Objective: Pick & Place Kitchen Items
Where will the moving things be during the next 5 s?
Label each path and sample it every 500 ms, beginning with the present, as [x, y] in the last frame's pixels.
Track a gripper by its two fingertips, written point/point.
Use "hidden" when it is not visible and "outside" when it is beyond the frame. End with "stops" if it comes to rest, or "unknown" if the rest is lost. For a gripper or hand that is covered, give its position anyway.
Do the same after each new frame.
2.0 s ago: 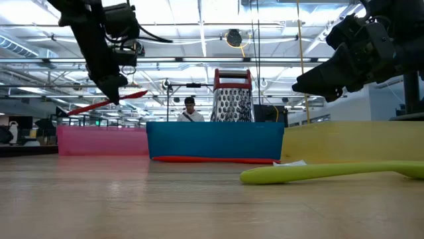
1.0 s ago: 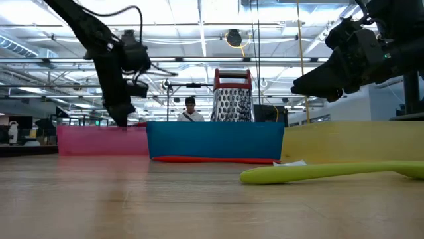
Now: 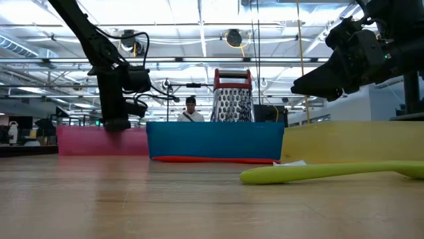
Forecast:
green silicone spatula: [335, 171] [335, 171] [335, 171] [335, 171] [335, 171] [335, 171] [333, 169] [289, 134] [258, 114] [246, 111] [243, 106]
robot's left gripper: [118, 148]/[118, 149] [118, 147]/[119, 150] [126, 128]/[128, 131] [139, 102]/[142, 103] [146, 94]/[147, 93] [147, 93]/[148, 92] [152, 89]/[152, 87] [177, 38]/[175, 31] [187, 31]/[182, 23] [210, 84]/[207, 79] [207, 92]/[203, 84]
robot's right gripper: [291, 90]/[289, 95] [292, 89]/[289, 94] [300, 53]/[292, 64] [279, 64]/[268, 75] [317, 144]/[299, 149] [371, 185]/[343, 182] [358, 196]/[352, 194] [291, 140]/[288, 140] [252, 124]/[251, 123] [251, 127]/[250, 126] [246, 120]/[246, 119]

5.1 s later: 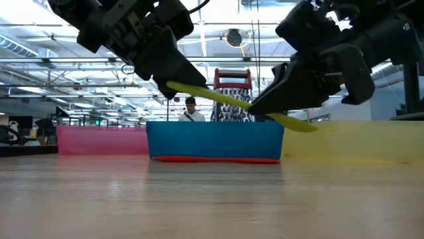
green silicone spatula: [242, 105] [237, 98] [233, 91] [235, 94] [230, 95] [204, 93] [178, 91] [149, 99] [121, 116] hidden hidden
robot's left gripper: [207, 92]/[203, 85] [208, 93]/[205, 87] [210, 93]/[208, 88] [212, 93]/[211, 91] [212, 94]/[211, 92] [207, 91]/[207, 90] [171, 70]/[172, 71] [132, 91]/[134, 93] [114, 108]/[116, 110] [123, 110]/[124, 111] [108, 133]/[108, 134]
robot's right gripper: [246, 118]/[245, 117] [240, 108]/[239, 107] [236, 105]/[236, 105] [236, 107]/[236, 106] [235, 104]/[235, 102] [226, 63]/[228, 59] [230, 71]/[230, 66] [231, 74]/[231, 70] [231, 76]/[231, 71] [232, 80]/[232, 74] [233, 81]/[233, 76]

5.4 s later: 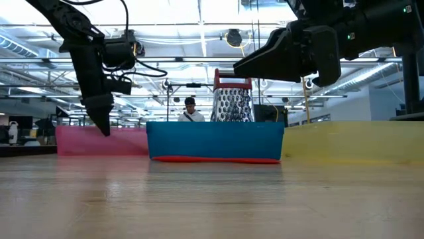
robot's left gripper: [108, 132]/[109, 134] [110, 129]/[112, 132] [130, 94]/[133, 95] [150, 69]/[146, 63] [171, 88]/[165, 82] [186, 139]/[184, 140] [185, 144]/[184, 147] [180, 151]/[179, 155] [179, 158]/[179, 162] [174, 164]/[174, 165] [171, 161]/[170, 162]
robot's right gripper: [233, 81]/[233, 76] [232, 80]/[233, 77] [232, 88]/[234, 87] [235, 115]/[235, 116] [239, 134]/[241, 133] [238, 136]/[240, 134] [236, 134]/[239, 132] [235, 132]/[238, 131] [230, 125]/[233, 124] [230, 125]/[233, 124] [231, 124]/[230, 126]

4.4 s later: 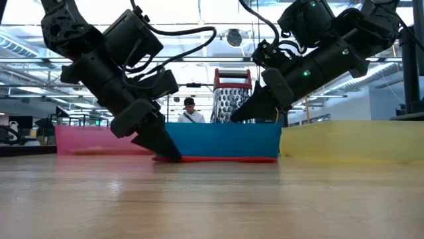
red silicone spatula: [215, 159] [215, 159] [215, 159] [215, 159] [216, 159] [209, 161] [211, 162] [213, 162] [214, 162] [217, 156] [221, 148]
blue plastic bin: [217, 141] [217, 141] [217, 141] [218, 141] [225, 141] stops
robot's left gripper: [174, 164]/[174, 165] [171, 161]/[171, 161] [188, 141]/[188, 141] [184, 157]/[186, 161] [182, 184]/[185, 187] [176, 186]/[177, 188] [171, 190]/[172, 191] [181, 184]/[181, 183] [184, 184]/[185, 183] [190, 179]/[191, 176] [190, 178]/[190, 175]
robot's right gripper: [230, 125]/[233, 124] [229, 125]/[231, 125] [241, 141]/[240, 141] [240, 140]/[240, 140] [240, 140]/[240, 140] [240, 140]/[240, 140] [256, 147]/[249, 146] [274, 168]/[264, 159] [280, 171]/[269, 162] [278, 171]/[268, 162] [270, 164]/[268, 163]

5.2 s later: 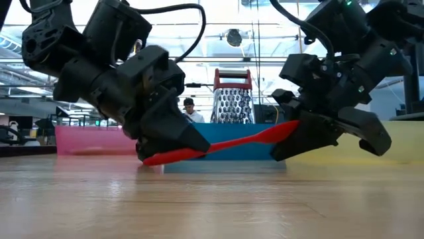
red silicone spatula: [223, 145] [224, 136] [224, 134] [222, 129] [218, 119] [214, 89] [231, 111] [238, 122] hidden hidden hidden
robot's left gripper: [191, 179]/[192, 175] [202, 164]/[203, 157] [201, 166]/[203, 160] [206, 150]/[207, 144] [208, 131]/[209, 124] [202, 92]/[203, 87] [189, 115]/[190, 113] [188, 115]/[190, 114] [192, 108]/[194, 106] [195, 104]/[196, 102] [196, 102]/[197, 101]
robot's right gripper: [270, 165]/[268, 163] [264, 158]/[258, 152] [261, 155]/[261, 154] [254, 144]/[254, 144] [247, 132]/[247, 131] [239, 100]/[239, 99] [239, 112]/[239, 111] [240, 116]/[240, 115] [232, 104]/[233, 103] [251, 126]/[251, 126] [244, 118]/[244, 118]

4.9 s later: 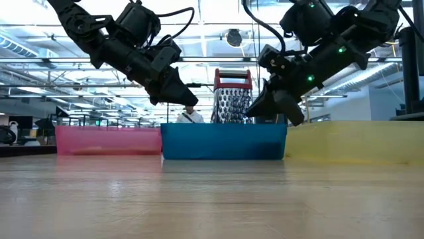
robot's left gripper: [196, 102]/[197, 100] [186, 81]/[186, 81] [143, 42]/[143, 42] [110, 47]/[110, 47] [105, 57]/[105, 57] [106, 61]/[106, 61] [105, 61]/[105, 61] [98, 62]/[97, 62] [96, 79]/[95, 78] [100, 68]/[97, 67] [100, 67]/[98, 65]
robot's right gripper: [245, 119]/[245, 119] [244, 87]/[244, 87] [277, 58]/[277, 58] [307, 59]/[307, 59] [327, 61]/[327, 61] [333, 65]/[333, 65] [332, 71]/[332, 71] [333, 85]/[333, 85] stops

